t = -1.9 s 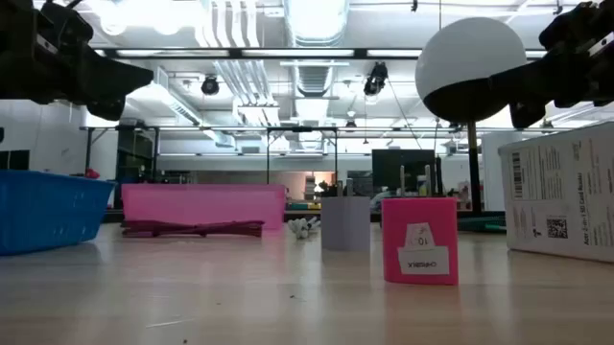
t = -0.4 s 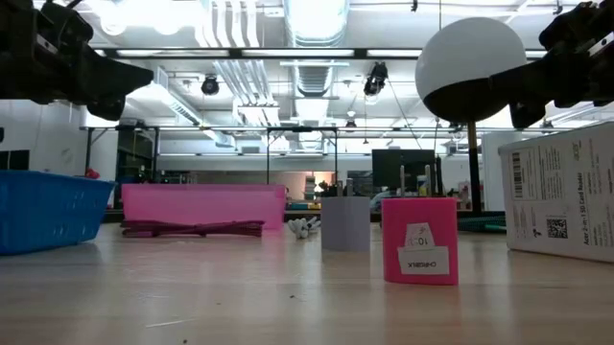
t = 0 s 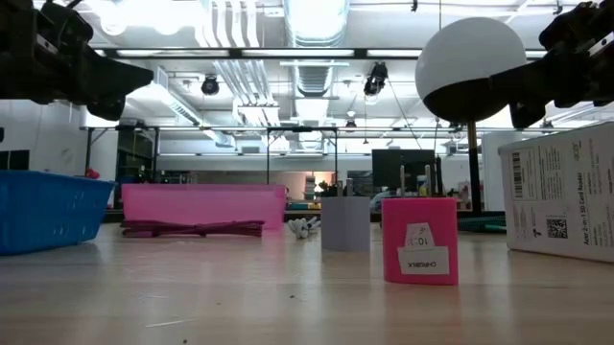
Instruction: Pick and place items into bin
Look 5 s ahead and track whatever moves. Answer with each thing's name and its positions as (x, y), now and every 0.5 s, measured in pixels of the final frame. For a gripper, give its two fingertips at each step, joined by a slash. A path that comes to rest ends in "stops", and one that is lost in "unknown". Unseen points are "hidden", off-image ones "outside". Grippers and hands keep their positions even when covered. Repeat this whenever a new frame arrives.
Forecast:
robot's left gripper: (152, 85)/(152, 85) (152, 85)/(152, 85) (152, 85)/(152, 85) (152, 85)/(152, 85) (153, 62)/(153, 62) (141, 5)/(141, 5) outside outside outside stops
robot's right gripper: (488, 83)/(488, 83) (488, 82)/(488, 82) (488, 83)/(488, 83) (488, 83)/(488, 83) (484, 68)/(484, 68) (482, 32)/(482, 32) (484, 26)/(481, 35) outside/(473, 22) (446, 24)/(444, 43) (441, 81)/(440, 94) (456, 163)/(454, 165)

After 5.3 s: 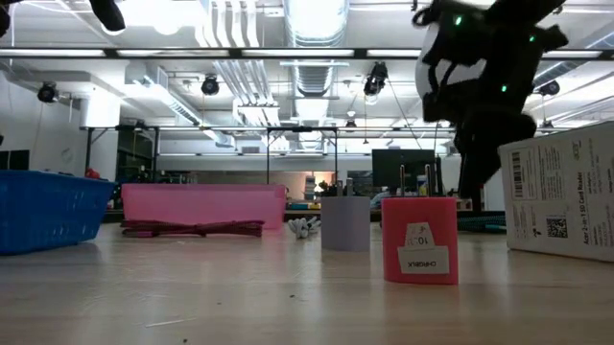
teal coiled cable: (472, 224) (472, 224) (472, 224) (471, 223) (452, 207) (377, 101) (333, 37) (324, 23) (325, 9) (328, 3) (329, 3)
robot's left gripper: outside outside outside outside outside outside outside outside (241, 1)/outside outside outside
robot's right gripper: (465, 203)/(463, 202) (467, 221)/(467, 218) (463, 226)/(461, 224) (471, 234)/(470, 233) (456, 219)/(456, 219) (367, 106)/(367, 107) (328, 52)/(328, 52) (318, 28)/(318, 29) (317, 19)/(317, 20) outside outside

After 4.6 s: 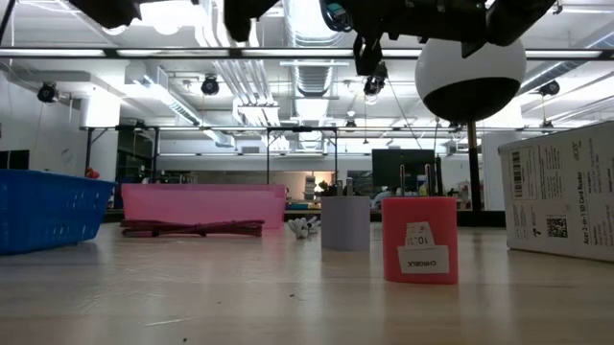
teal coiled cable: (328, 3) (329, 3) (329, 2) (329, 2) (314, 3) (276, 37) (236, 105) (200, 153) (179, 169) (169, 203) (170, 218)
robot's left gripper: outside outside outside outside outside (279, 16)/(279, 15) (246, 108)/(246, 107) (201, 160)/(202, 160) (181, 172)/(182, 172) (178, 171)/(185, 171) (197, 141)/(208, 139)
robot's right gripper: outside outside outside outside outside/(319, 4) (324, 2)/(320, 23) stops

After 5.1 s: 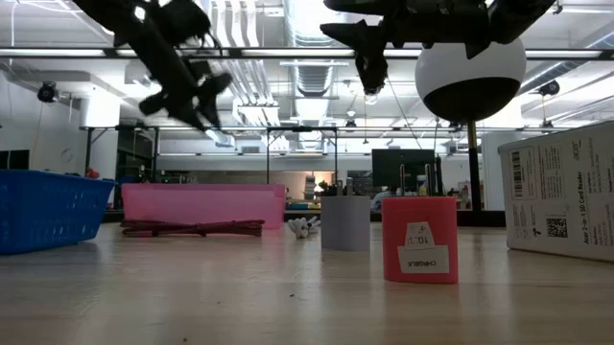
black coiled cable: (342, 218) (342, 218) (342, 218) (342, 218) (342, 218) (342, 218) (342, 218) (339, 190) (318, 125) (285, 42) (272, 8)
robot's left gripper: (208, 121)/(218, 118) (224, 21)/(227, 11) (229, 29)/(232, 19) (220, 11)/outside (220, 13)/(222, 0) (220, 13)/(222, 1) (220, 13)/(222, 1) (218, 25)/(221, 13) (220, 33)/(224, 21) (233, 16)/(233, 4) outside
robot's right gripper: (321, 9)/(318, 28) (314, 51)/(322, 69) (301, 110)/(319, 122) (313, 173)/(332, 176) (319, 212)/(339, 214) (325, 230)/(344, 231) (338, 233)/(346, 233) (344, 215)/(344, 215) (312, 96)/(312, 96) (275, 35)/(275, 35) (272, 20)/(272, 20)

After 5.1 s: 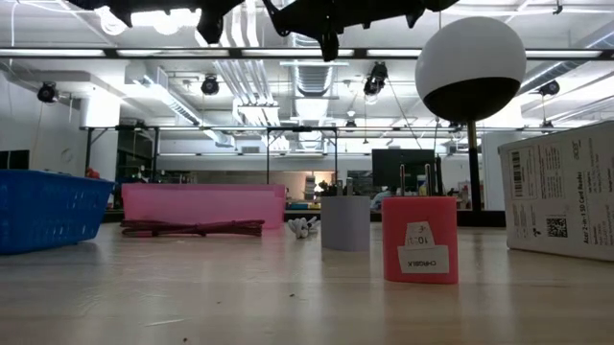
black coiled cable: (272, 8) (272, 8) (269, 23) (266, 42) (214, 131) (185, 176) hidden hidden hidden hidden hidden
robot's left gripper: outside outside outside (265, 37)/(266, 36) (218, 123)/(219, 122) (190, 172)/(191, 171) (182, 178)/(189, 178) (218, 137)/(227, 129) (260, 13)/outside (241, 82)/(236, 65) (217, 158)/(211, 147)
robot's right gripper: (272, 20)/(272, 20) (272, 20)/(272, 20) (272, 20)/(272, 21) (295, 60)/(299, 73) (300, 67)/(305, 81) stops

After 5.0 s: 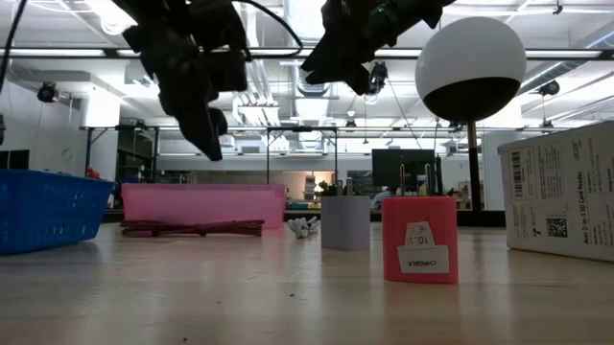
maroon coiled cable: (193, 228) (193, 228) (193, 228) (195, 227) (199, 212) (224, 150) (236, 46) (231, 1) (237, 0) hidden hidden
robot's left gripper: (217, 158)/(211, 147) (211, 203)/(205, 198) (208, 232)/(202, 231) (210, 233)/(206, 233) (209, 228)/(208, 228) (241, 146)/(241, 146) outside outside outside outside outside
robot's right gripper: (302, 70)/(305, 81) (305, 74)/(308, 84) (310, 80)/(313, 89) (310, 80)/(313, 89) (310, 80)/(312, 88) (314, 87)/(316, 93) (313, 88)/(316, 93) (275, 4)/(276, 11) (266, 3)/(270, 26) outside/(265, 7) outside

